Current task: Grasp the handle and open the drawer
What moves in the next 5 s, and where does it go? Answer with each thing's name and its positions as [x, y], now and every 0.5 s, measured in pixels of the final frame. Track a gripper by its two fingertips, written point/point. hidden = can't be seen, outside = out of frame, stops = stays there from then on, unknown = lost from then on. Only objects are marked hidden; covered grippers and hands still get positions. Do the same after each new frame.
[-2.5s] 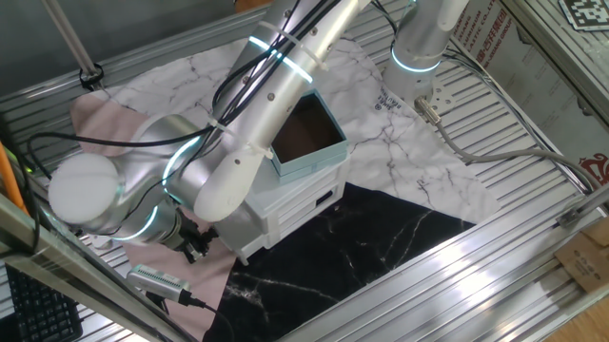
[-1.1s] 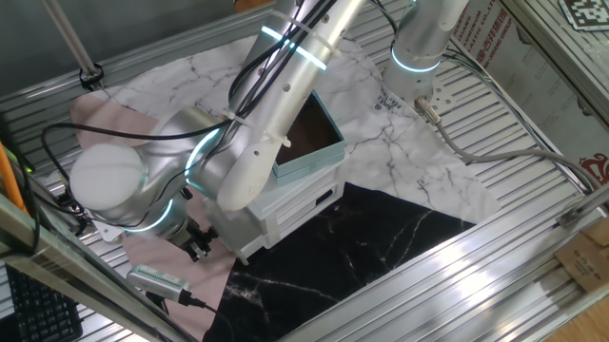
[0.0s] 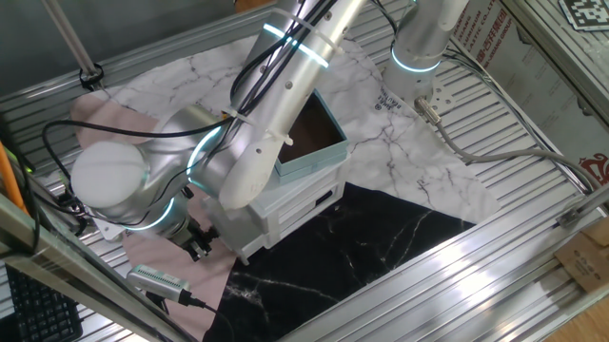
white plastic drawer: [268, 208] [267, 209] [266, 210] [264, 211] [262, 212] [260, 214] [259, 214] [257, 215] stops
gripper: [205, 247]/[201, 241] [204, 248]/[200, 242] [202, 249]/[198, 243] [199, 251]/[195, 245] [199, 251]/[195, 245] [197, 254]/[192, 247] [196, 254]/[191, 248] [192, 257]/[188, 251] [192, 258]/[188, 251] stops

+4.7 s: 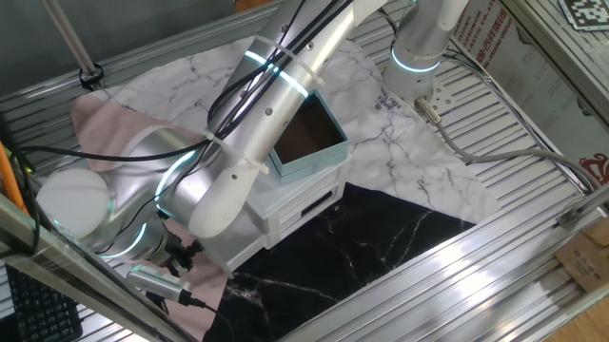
gripper: [189, 261]/[184, 255] [187, 261]/[183, 255] [186, 263]/[181, 256] [186, 263]/[181, 256] [185, 263]/[181, 257] [184, 265]/[180, 258] [182, 266]/[178, 259] [181, 267]/[176, 260] stops

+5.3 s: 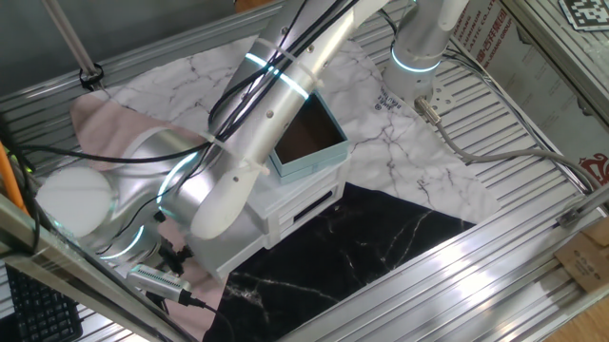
gripper: [178, 267]/[174, 261] [175, 271]/[171, 264] [176, 269]/[172, 262] [175, 270]/[171, 264] [176, 269]/[172, 263] [176, 270]/[171, 263] [175, 270]/[171, 264] [178, 271]/[170, 261] [179, 276]/[165, 257] [180, 271]/[160, 244] [188, 259]/[167, 232]

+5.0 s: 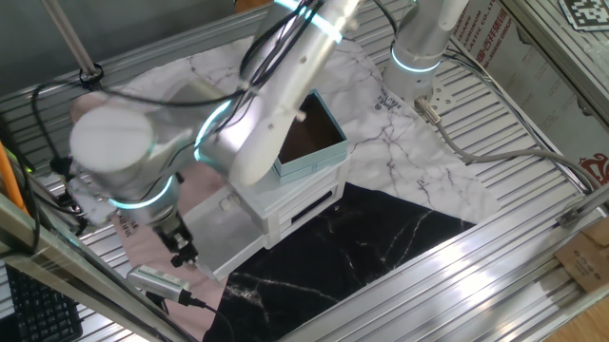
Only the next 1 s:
gripper: [190, 254]/[170, 227] [197, 236]/[178, 211] [201, 216]/[185, 197]

